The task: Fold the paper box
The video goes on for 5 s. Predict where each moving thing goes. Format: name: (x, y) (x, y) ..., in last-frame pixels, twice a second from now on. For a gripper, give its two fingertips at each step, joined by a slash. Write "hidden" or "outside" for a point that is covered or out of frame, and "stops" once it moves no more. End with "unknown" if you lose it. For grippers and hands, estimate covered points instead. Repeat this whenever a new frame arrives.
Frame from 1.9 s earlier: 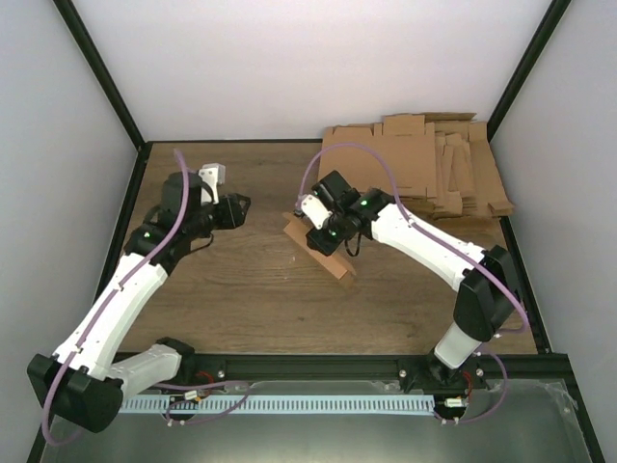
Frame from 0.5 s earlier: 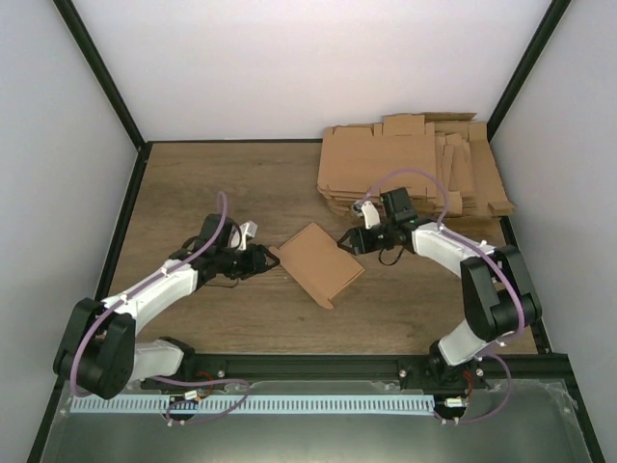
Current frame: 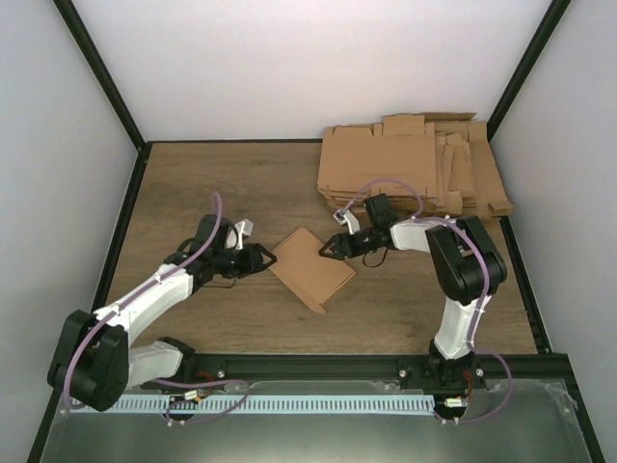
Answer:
brown cardboard box: (309, 269) (303, 273) (301, 274) (305, 262) (299, 268) (298, 270) (298, 270) (298, 270) (298, 270) (297, 269) (309, 251)
robot's left gripper: (265, 263)/(276, 259) (262, 261)/(273, 257) (261, 261)/(272, 258) (256, 256)/(268, 253) (263, 281)/(273, 277) (262, 258)/(273, 255) (261, 266)/(272, 263) (261, 267)/(272, 263) (261, 267)/(272, 264) (258, 268)/(270, 264) (253, 271)/(265, 267)

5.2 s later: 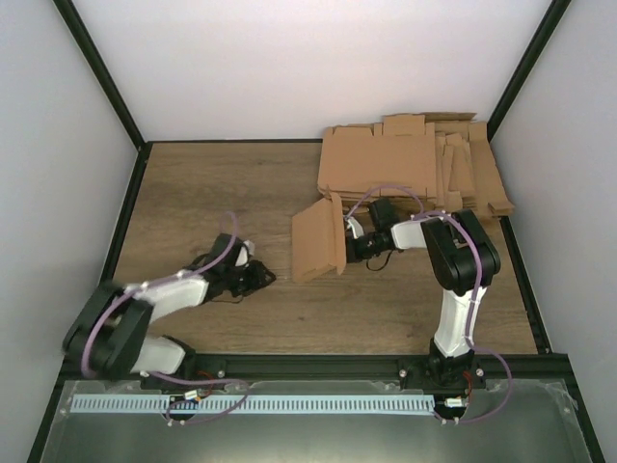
brown cardboard box: (317, 239) (315, 236) (310, 237) (300, 241) (304, 243) (302, 244) (299, 245) (297, 246) (293, 248) (289, 250) (286, 252)
robot's left gripper: (267, 281)/(275, 277) (302, 261)/(310, 258) (309, 276)/(318, 273) (311, 280)/(320, 278) (307, 280)/(316, 279) (294, 288)/(304, 286) (285, 288)/(295, 287) (252, 260)/(263, 258) (237, 243)/(251, 237) (252, 235)/(262, 230) (257, 237)/(264, 232)
robot's right gripper: (330, 258)/(330, 258) (322, 254)/(325, 253) (310, 254)/(313, 253) (301, 260)/(304, 259) (306, 253)/(310, 252) (307, 249)/(311, 247) (307, 247)/(311, 245) (305, 246)/(310, 243) (300, 239)/(305, 235) (293, 243)/(298, 239) (294, 239)/(301, 234)

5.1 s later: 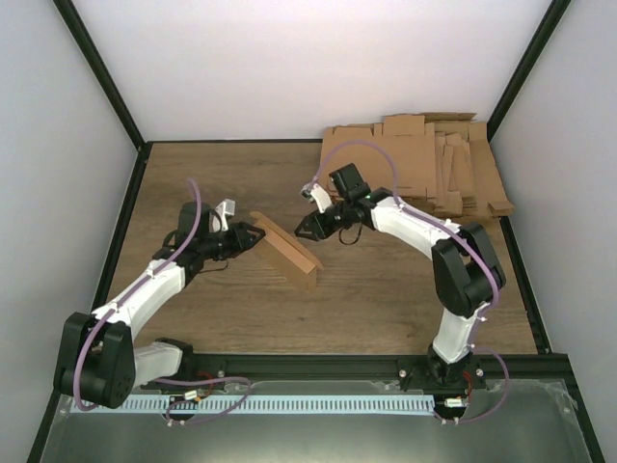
brown cardboard box: (285, 253) (285, 253) (285, 253) (285, 253) (285, 253) (284, 252) (282, 250) (282, 250) (291, 255) (300, 260) (304, 262)
robot's left gripper: (256, 237)/(264, 232) (241, 228)/(251, 224) (223, 218)/(238, 215) (213, 212)/(235, 208) (205, 214)/(238, 208) (205, 214)/(238, 208) (209, 209)/(241, 206) (218, 213)/(247, 212) (235, 221)/(260, 226) (237, 232)/(259, 242) (246, 227)/(268, 250)
robot's right gripper: (296, 233)/(303, 228) (285, 220)/(300, 208) (284, 231)/(311, 211) (279, 259)/(301, 240) (278, 262)/(296, 247) (283, 261)/(297, 249) (292, 264)/(298, 255) (298, 257)/(301, 243) (319, 259)/(320, 245) (320, 265)/(320, 253) (320, 266)/(320, 254)

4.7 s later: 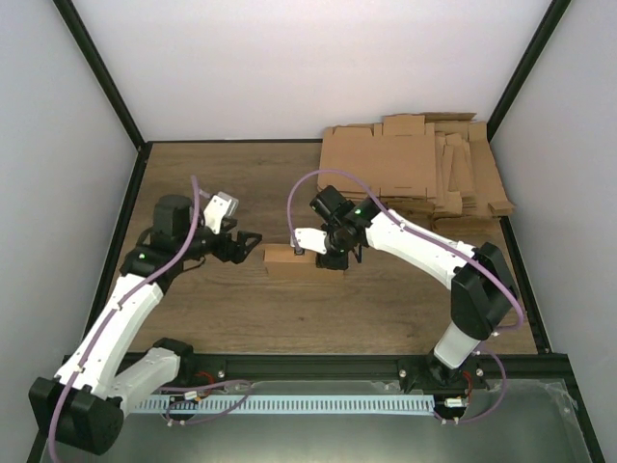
brown cardboard box: (304, 262) (304, 262) (309, 261) (313, 258) (315, 255) (315, 255) (314, 256) (315, 256) (315, 256) (317, 255) (321, 250)
robot's left gripper: (237, 222)/(261, 237) (246, 233)/(266, 258) (248, 232)/(267, 255) (259, 233)/(275, 255) (266, 234)/(278, 251) (266, 234)/(277, 247) (270, 238)/(274, 242) (271, 238)/(274, 241) (275, 237)/(275, 237) stops
robot's right gripper: (320, 266)/(320, 253) (320, 266)/(320, 254) (323, 264)/(323, 252) (330, 258)/(331, 246) (331, 258)/(332, 245) (330, 259)/(331, 246) (330, 260)/(331, 247) (330, 261)/(331, 248) (329, 260)/(330, 246) (328, 259)/(330, 245) (322, 253)/(326, 231)

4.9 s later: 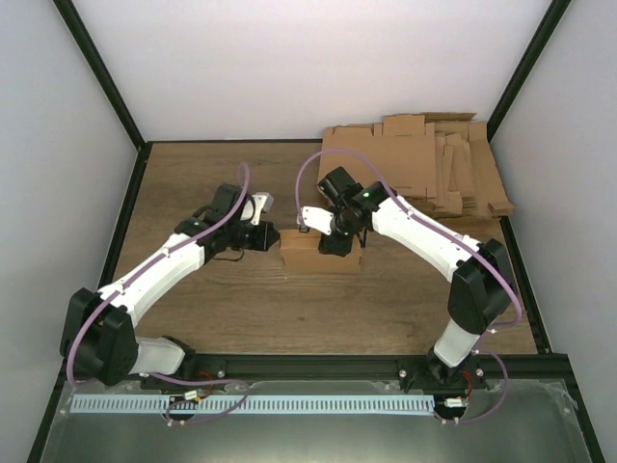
brown cardboard box: (321, 251) (318, 243) (315, 236) (314, 234) (314, 234) (316, 233) (316, 233) (317, 235) (319, 237) stops
robot's right gripper: (322, 252)/(326, 233) (319, 241)/(327, 204) (306, 224)/(318, 182) (304, 231)/(313, 193) (335, 225)/(333, 189) (327, 214)/(318, 180) (328, 228)/(316, 197) (326, 233)/(315, 205) (323, 232)/(319, 212) (321, 235)/(322, 219) (307, 248)/(312, 231)

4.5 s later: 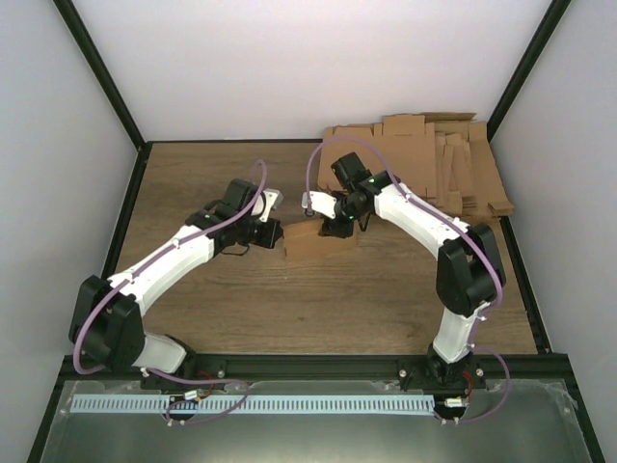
robot's right gripper: (320, 235)/(322, 219) (306, 247)/(312, 231) (306, 247)/(312, 231) (301, 244)/(311, 220) (306, 215)/(330, 185) (350, 211)/(374, 205) (367, 225)/(390, 222) (366, 231)/(391, 227) (363, 238)/(381, 234) (358, 237)/(376, 232) (360, 236)/(369, 233)

